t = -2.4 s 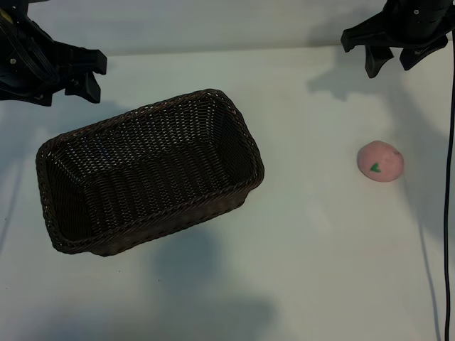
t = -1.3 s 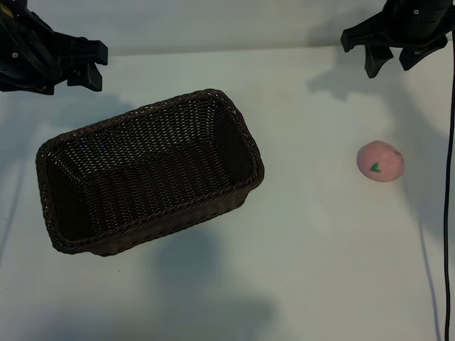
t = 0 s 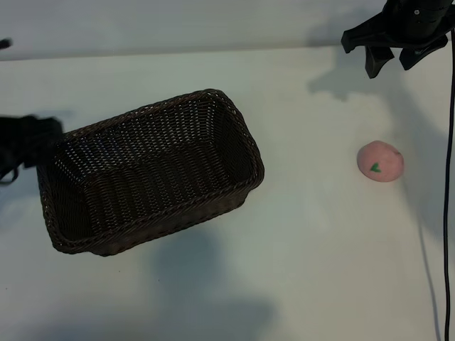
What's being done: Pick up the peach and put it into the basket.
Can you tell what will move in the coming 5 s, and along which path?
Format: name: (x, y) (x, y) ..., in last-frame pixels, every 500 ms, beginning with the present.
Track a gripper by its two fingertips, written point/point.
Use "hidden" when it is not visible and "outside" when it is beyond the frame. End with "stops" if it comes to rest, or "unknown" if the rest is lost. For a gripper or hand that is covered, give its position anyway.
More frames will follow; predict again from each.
dark brown wicker basket: (150, 172) (150, 172) (150, 172) (152, 175) (158, 182) (166, 181) (160, 178) (174, 174) (173, 160) (178, 116) (216, 104)
robot's left gripper: (0, 169)/(45, 157) outside/(38, 193) (48, 210)/(85, 196) (66, 213)/(90, 204) (68, 210)/(90, 202) (80, 194)/(100, 184) (69, 169)/(89, 157) (82, 144)/(100, 132) (96, 133)/(113, 120) (93, 80)/(108, 66) (136, 80)/(149, 67)

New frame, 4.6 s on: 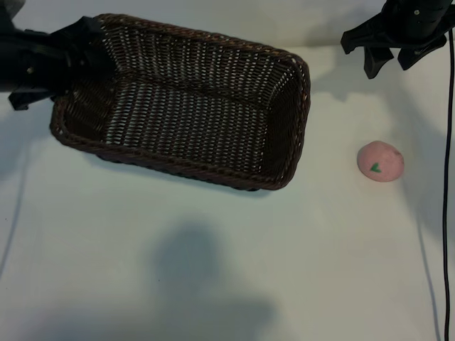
dark brown wicker basket: (183, 103) (224, 104) (242, 119) (243, 128) (246, 130) (248, 133) stops
robot's left gripper: (99, 75)/(114, 62) (145, 84)/(158, 70) (165, 106)/(178, 92) (167, 122)/(179, 108) (170, 128)/(189, 109) (159, 104)/(184, 86) (135, 102)/(166, 90) (61, 81)/(100, 82) (47, 71)/(88, 73) (56, 79)/(96, 80) (74, 97)/(112, 97)

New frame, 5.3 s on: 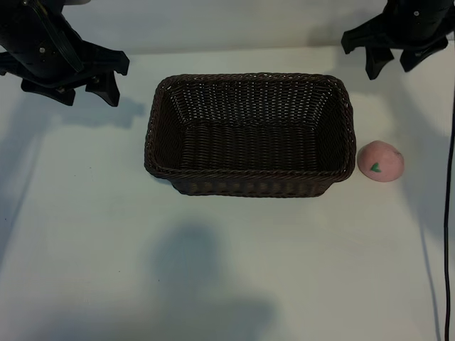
pink peach with green leaf: (380, 161) (380, 161) (380, 161) (380, 162) (381, 164) (394, 142) (394, 100) (358, 91) (303, 100) (283, 112) (277, 137)
robot's right gripper: (372, 75)/(403, 68) (391, 123)/(421, 116) (386, 139)/(415, 135) (376, 155)/(403, 153) (384, 163)/(390, 162) (398, 130)/(401, 130) (406, 70)/(409, 70) (365, 81)/(368, 80) (301, 91)/(303, 90) (271, 124)/(273, 123) (265, 146)/(268, 145)

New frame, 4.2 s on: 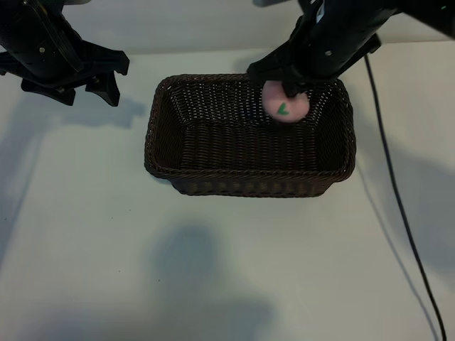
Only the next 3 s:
pink peach with green leaf: (286, 99) (280, 124) (274, 149) (272, 159) stops
robot's right gripper: (287, 91)/(289, 91) (265, 145)/(267, 144) (262, 150)/(274, 145) (256, 113)/(286, 100) (278, 84)/(309, 71) (327, 58)/(358, 49) (334, 73)/(365, 64)

